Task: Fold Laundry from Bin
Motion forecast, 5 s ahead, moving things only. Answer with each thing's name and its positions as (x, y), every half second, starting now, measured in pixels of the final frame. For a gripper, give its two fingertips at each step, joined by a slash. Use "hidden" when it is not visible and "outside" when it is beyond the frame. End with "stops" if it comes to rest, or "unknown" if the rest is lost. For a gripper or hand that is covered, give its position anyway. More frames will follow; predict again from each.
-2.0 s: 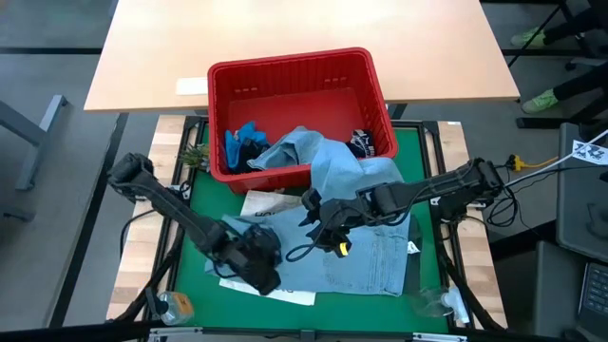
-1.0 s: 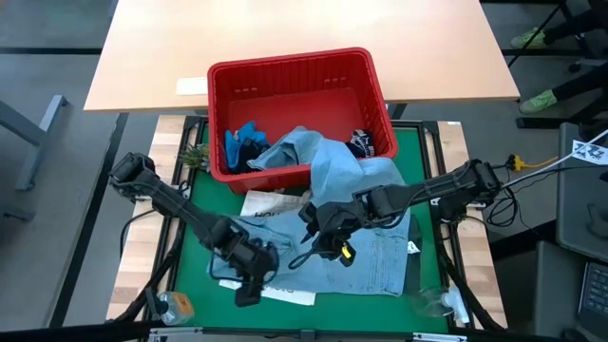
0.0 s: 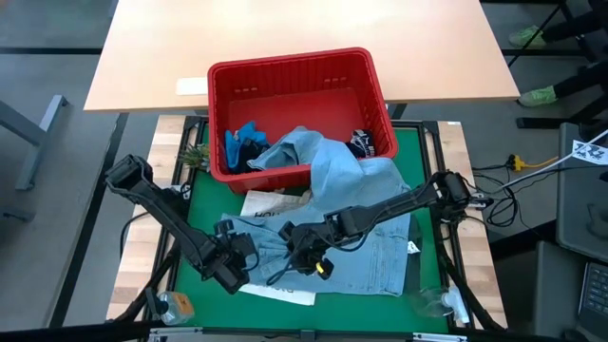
robot's left gripper: (243, 245)/(246, 256) (246, 252)/(247, 259) (246, 258)/(246, 259) (230, 276)/(230, 276) (232, 283)/(232, 283) (235, 285)/(235, 291) (236, 284)/(236, 290) (232, 285)/(232, 291) (235, 280)/(235, 286) (237, 267)/(238, 278) (240, 266)/(242, 277)
robot's right gripper: (292, 266)/(285, 259) (289, 261)/(283, 254) (290, 258)/(287, 254) (282, 237)/(282, 237) (277, 219)/(277, 219) (282, 220)/(281, 220) (283, 213)/(282, 213) stops

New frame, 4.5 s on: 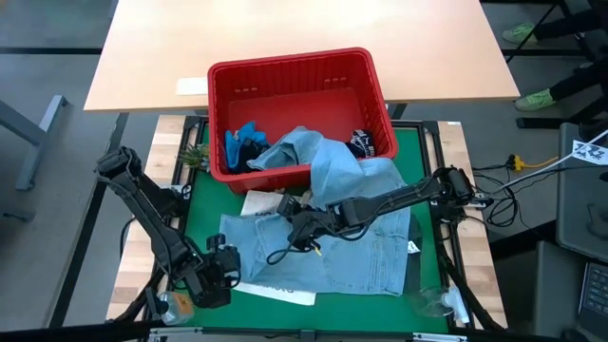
robot's left gripper: (237, 267)/(238, 278) (240, 266)/(242, 277) (244, 270)/(246, 281) (245, 271)/(247, 282) (245, 271)/(247, 281) (245, 271)/(247, 281) (245, 271)/(247, 281) (246, 271)/(248, 282) (246, 272)/(248, 283) stops
robot's right gripper: (283, 210)/(283, 210) (283, 211)/(283, 210) (288, 208)/(281, 203) (294, 224)/(288, 220) (308, 267)/(299, 262) (318, 261)/(309, 258) (311, 253)/(306, 251) (330, 264)/(329, 264) (338, 257)/(337, 257) (345, 245)/(340, 243) (355, 237)/(346, 233)

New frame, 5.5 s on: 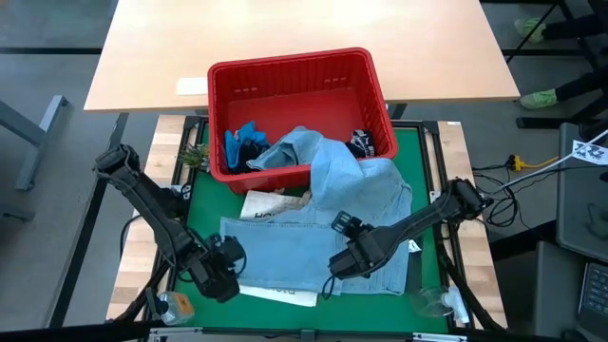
robot's left gripper: (235, 267)/(238, 277) (229, 272)/(233, 282) (224, 276)/(229, 286) (213, 285)/(216, 295) (216, 286)/(220, 296) (225, 280)/(229, 290) (212, 270)/(218, 278) (211, 259)/(219, 266) (217, 259)/(225, 264) (219, 262)/(221, 263) (221, 270)/(221, 270)
robot's right gripper: (363, 230)/(355, 224) (336, 238)/(330, 231) (327, 256)/(320, 250) (336, 248)/(329, 242) (340, 244)/(333, 238) (335, 233)/(329, 226) (347, 233)/(340, 226) (353, 224)/(346, 216) (373, 210)/(368, 201) (373, 216)/(369, 207) (373, 220)/(369, 211)

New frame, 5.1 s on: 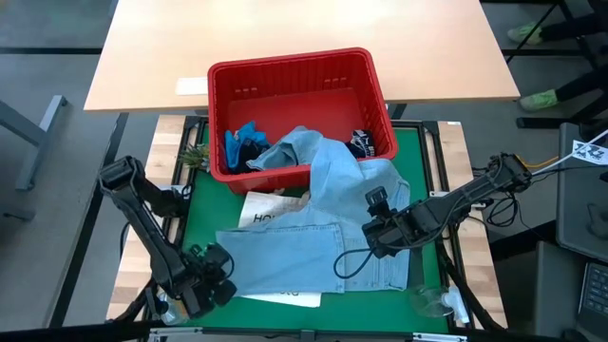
light blue jeans: (328, 227) (336, 223) (343, 220) (348, 219) stops
robot's left gripper: (226, 273)/(226, 273) (277, 273)/(277, 273) (331, 268)/(331, 268) (364, 271)/(364, 271) (379, 270)/(379, 270) (379, 269)/(379, 269) (381, 264)/(381, 265) (385, 270)/(384, 276) (376, 255)/(375, 262) (343, 243)/(344, 250) (340, 253)/(340, 261)
robot's right gripper: (372, 220)/(368, 211) (370, 221)/(366, 212) (374, 217)/(371, 207) (382, 201)/(381, 190) (380, 203)/(379, 192) (378, 204)/(377, 193) (378, 204)/(377, 193) (380, 215)/(378, 204) (391, 219)/(389, 207) (402, 246)/(402, 234) (399, 250)/(402, 239)

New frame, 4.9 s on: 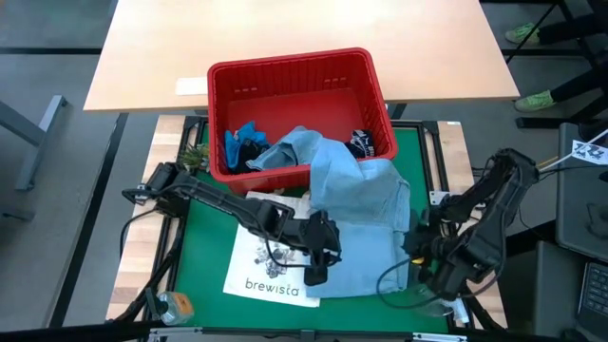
robot's left gripper: (341, 252)/(341, 259) (340, 254)/(340, 261) (340, 253)/(340, 261) (340, 253)/(340, 261) (340, 253)/(340, 261) (340, 254)/(340, 261) (340, 254)/(340, 262) (336, 257)/(335, 264) (333, 251)/(333, 259) (336, 243)/(336, 250) (337, 225)/(339, 231)
robot's right gripper: (402, 248)/(404, 237) (404, 249)/(408, 239) (394, 246)/(398, 238) (391, 249)/(395, 241) (387, 244)/(391, 236) (389, 241)/(389, 240) (404, 244)/(404, 243) (414, 238)/(414, 237) (414, 237)/(415, 236) (421, 241)/(424, 233) (394, 257)/(394, 249)

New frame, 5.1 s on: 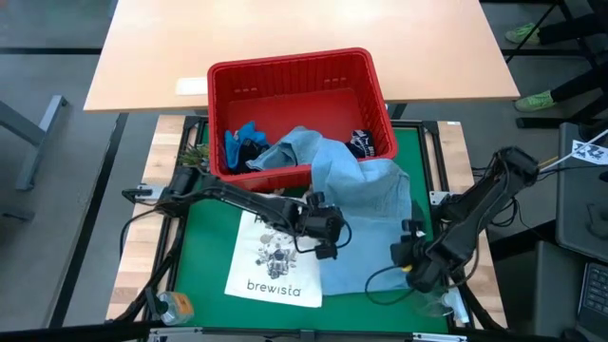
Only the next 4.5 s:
robot's left gripper: (335, 220)/(336, 226) (331, 217)/(333, 224) (331, 250)/(331, 257) (333, 259)/(333, 266) (333, 255)/(333, 262) (326, 205)/(328, 213) (310, 139)/(313, 144) (302, 120)/(304, 126) (312, 154)/(312, 160) (321, 157)/(322, 169)
robot's right gripper: (397, 258)/(396, 249) (400, 262)/(399, 253) (394, 275)/(390, 266) (399, 278)/(395, 270) (400, 279)/(396, 271) (386, 258)/(384, 249) (368, 214)/(367, 206) (362, 190)/(361, 182) stops

